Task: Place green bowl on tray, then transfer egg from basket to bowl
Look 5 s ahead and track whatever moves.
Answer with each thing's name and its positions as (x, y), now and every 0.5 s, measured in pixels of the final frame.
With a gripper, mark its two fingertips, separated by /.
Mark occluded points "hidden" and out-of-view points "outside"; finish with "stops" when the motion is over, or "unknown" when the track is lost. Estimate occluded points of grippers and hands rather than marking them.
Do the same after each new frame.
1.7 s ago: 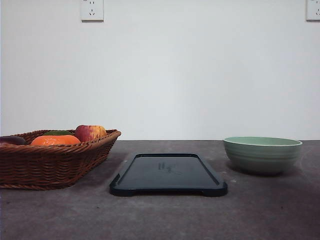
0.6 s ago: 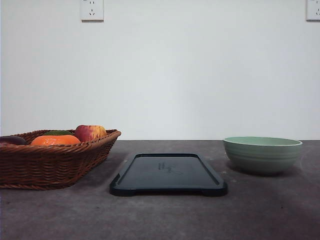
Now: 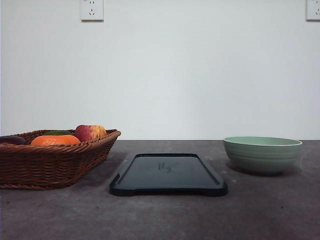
green bowl: (262, 155) (262, 155) (262, 155) (262, 155) (264, 155) (261, 142) (218, 126) (172, 135) (169, 143) (167, 152) (166, 153)
robot's right gripper: outside (317, 64)/outside (302, 62)/outside (296, 102)/(316, 106) (291, 146)/(302, 149) (298, 144)/(298, 144) (238, 96)/(238, 96) (195, 132)/(195, 132) (189, 144)/(196, 146) (187, 137)/(197, 139) (184, 116)/(195, 118)

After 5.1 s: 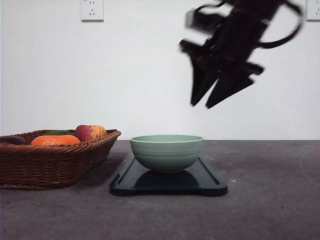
brown egg: hidden hidden hidden hidden hidden hidden hidden hidden (70, 104) (124, 74) (157, 102)
robot's left gripper: outside outside outside/(12, 37) (33, 88)/(51, 85) (47, 127)/(65, 127) (49, 147)/(67, 149) (47, 157)/(64, 158) (52, 156)/(58, 157) (61, 110)/(67, 110) (130, 67)/(135, 64) (168, 97)/(174, 96)
robot's right gripper: (189, 109)/(200, 111) (263, 101)/(275, 103) (293, 85)/(306, 87) (293, 85)/(306, 87) (293, 84)/(305, 87) (293, 84)/(306, 87) (294, 84)/(306, 87) (295, 85)/(308, 87) (295, 85)/(308, 87) (293, 81)/(306, 83) (293, 81)/(305, 82)

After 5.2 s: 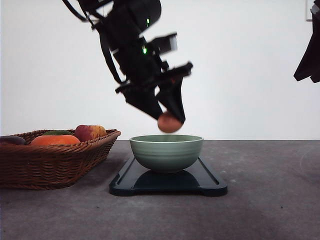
brown egg: (170, 122) (170, 147) hidden hidden hidden hidden hidden hidden hidden hidden hidden
robot's left gripper: (176, 125)/(182, 124) (176, 152)/(182, 151) (174, 157)/(189, 158) (170, 142)/(185, 141) (133, 106)/(148, 101) (82, 67)/(97, 61) (1, 63)/(18, 57) outside outside outside outside
robot's right gripper: (292, 81)/(305, 82) (292, 81)/(305, 82) (292, 81)/(305, 82) (292, 81)/(305, 82) (292, 80)/(305, 82) (291, 77)/(303, 79) (288, 77)/(300, 79) (284, 75)/(284, 75) (278, 69)/(278, 69) stops

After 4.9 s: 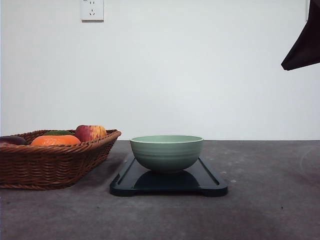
robot's right gripper: (278, 69)/(278, 69) (277, 69)/(278, 69) (274, 63)/(275, 63) (290, 60)/(290, 60) outside outside stops

